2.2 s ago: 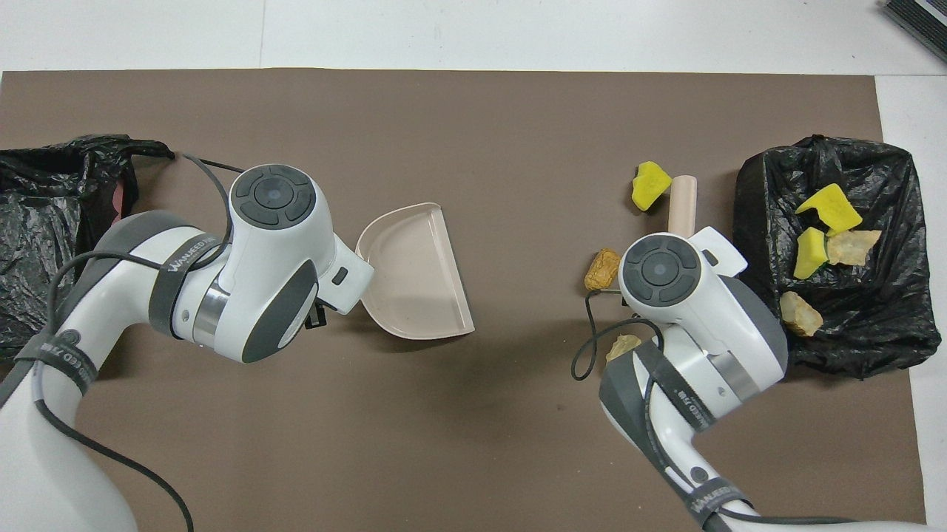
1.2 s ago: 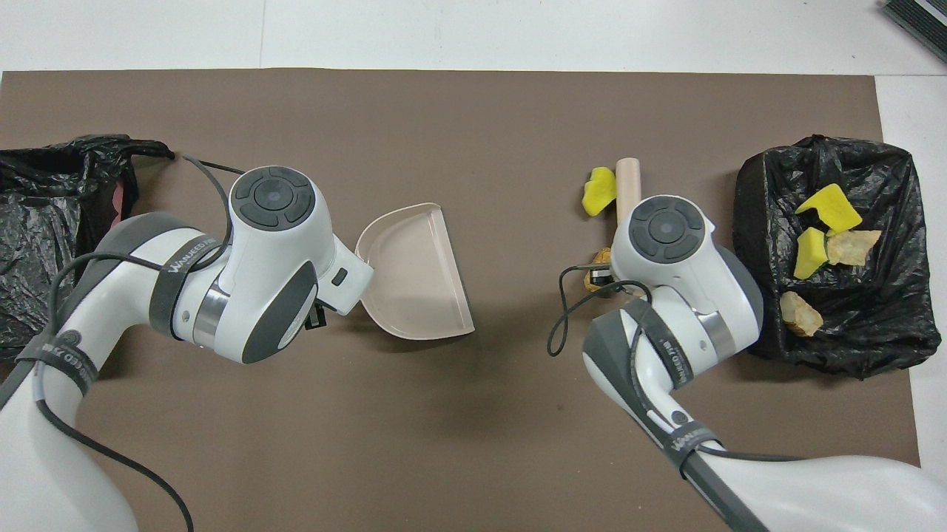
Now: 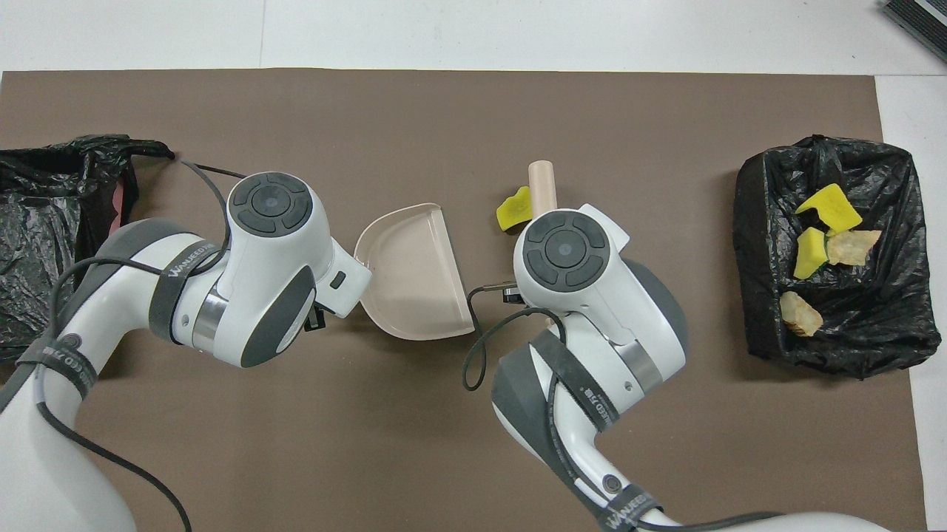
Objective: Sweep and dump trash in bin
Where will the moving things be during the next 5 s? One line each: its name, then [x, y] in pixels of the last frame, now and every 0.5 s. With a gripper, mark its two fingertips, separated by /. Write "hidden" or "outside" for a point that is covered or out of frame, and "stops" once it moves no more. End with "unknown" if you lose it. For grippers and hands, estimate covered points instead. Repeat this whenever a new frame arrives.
beige hand brush: [549, 244] [596, 229] [649, 266] [640, 283] [536, 282] [462, 310] [442, 313] [516, 308] [611, 320] [677, 350] [671, 401]
yellow sponge piece: [516, 208] [519, 210] [519, 210] [517, 209] [496, 209] [425, 227] [390, 248] stops
brown nugget: hidden hidden [602, 270] [585, 272] [512, 285] [453, 313] hidden [448, 322] stops
robot's right gripper: [560, 295]/[544, 296] [618, 281]/[601, 282] [677, 323]/[660, 322] [616, 331]/[600, 331] [553, 318]/[538, 320] [472, 364]/[457, 369] [480, 358]/[464, 362] [556, 351]/[539, 353] [623, 374]/[605, 374] [701, 399]/[683, 397] [693, 452]/[675, 449]

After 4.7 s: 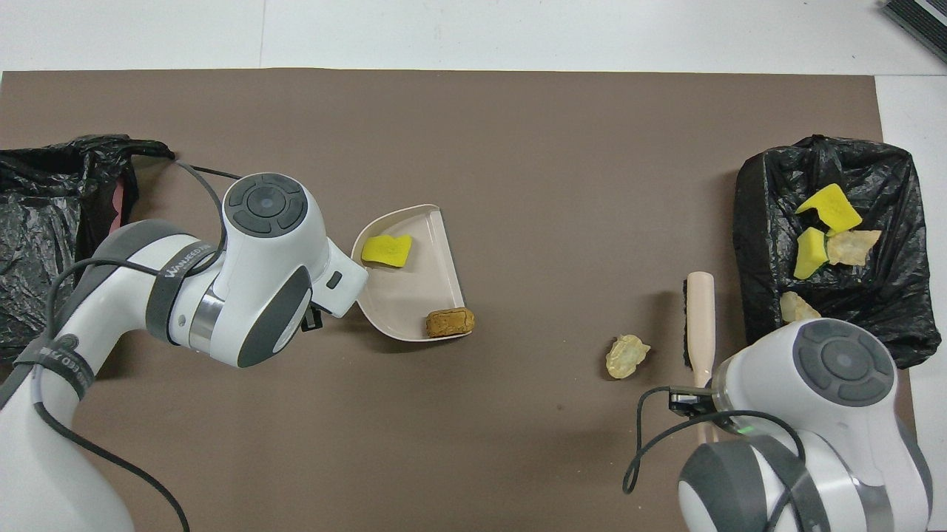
beige hand brush: [703, 362] [652, 419] [606, 387] [549, 338] [469, 333] [432, 341] [455, 365] [462, 426] [455, 439] [426, 476] [429, 476]
brown nugget: [448, 322] [448, 322] [448, 322] [447, 322] [435, 321] [395, 315] [397, 315] [397, 315] [397, 315] [396, 314] [388, 304]
pale bread piece: [626, 355] [622, 355] [589, 338] [534, 298] [455, 288] [424, 292] [423, 291] [425, 291] [425, 291] [424, 290] [414, 281]
robot's right gripper: [712, 412]/[694, 410] [662, 473]/[645, 470] [612, 436]/[596, 433] [555, 378]/[539, 376] [471, 382]/[455, 381] [441, 381]/[424, 382] [466, 430]/[448, 429] [476, 495]/[458, 495] [463, 504]/[445, 504] outside outside

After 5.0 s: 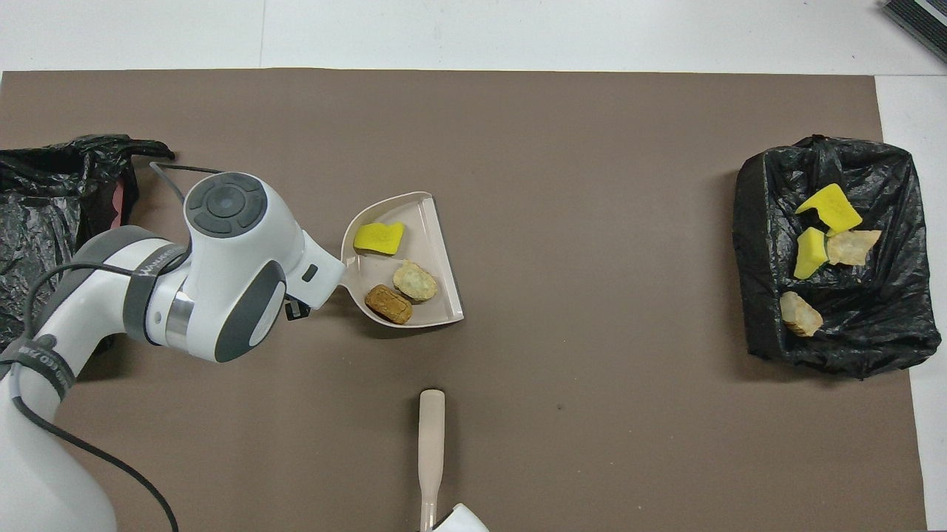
beige dustpan: [388, 265] [367, 257] [283, 227] [172, 211] [60, 209] [0, 212] [0, 219] hidden hidden hidden hidden
yellow sponge piece: [379, 238] [362, 231] [283, 198] [178, 179] [92, 176] hidden hidden hidden hidden hidden hidden
brown nugget: [388, 304] [369, 298] [287, 272] [176, 262] [87, 262] hidden hidden [17, 267] stops
pale bread piece: [414, 281] [396, 274] [316, 246] [207, 233] [90, 234] [5, 236] [16, 246] [56, 242] stops
robot's left gripper: [301, 293]/[298, 275] [261, 274]/[258, 257] [192, 254]/[190, 234] [57, 241]/[57, 220] outside outside outside outside outside outside outside
robot's right gripper: outside outside [456, 495]/[408, 490] [539, 449]/[474, 430] [699, 370]/[624, 345] [808, 302]/[721, 286] [840, 283]/[753, 263] [866, 275]/[780, 254] [879, 271]/[790, 252] stops

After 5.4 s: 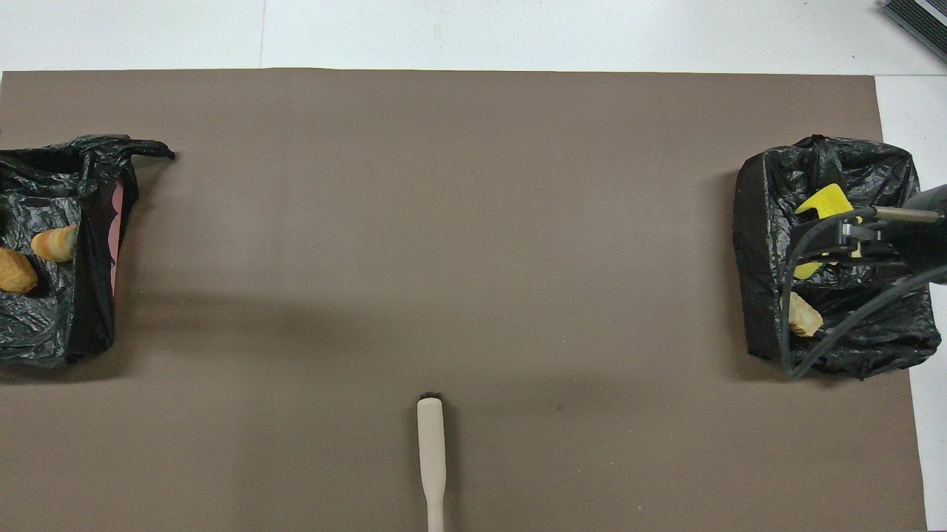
beige dustpan: hidden [50, 199] [164, 188] [272, 176] [362, 180] [411, 201] [412, 209] stops
robot's left gripper: outside outside [67, 233]/[58, 213] [219, 247]/[202, 235] [349, 258]/[329, 253] [409, 279]/[390, 277] [412, 284]/[382, 282] [364, 252]/[307, 254] [231, 217]/[169, 214] [133, 231]/[57, 221] [120, 264]/[39, 252]

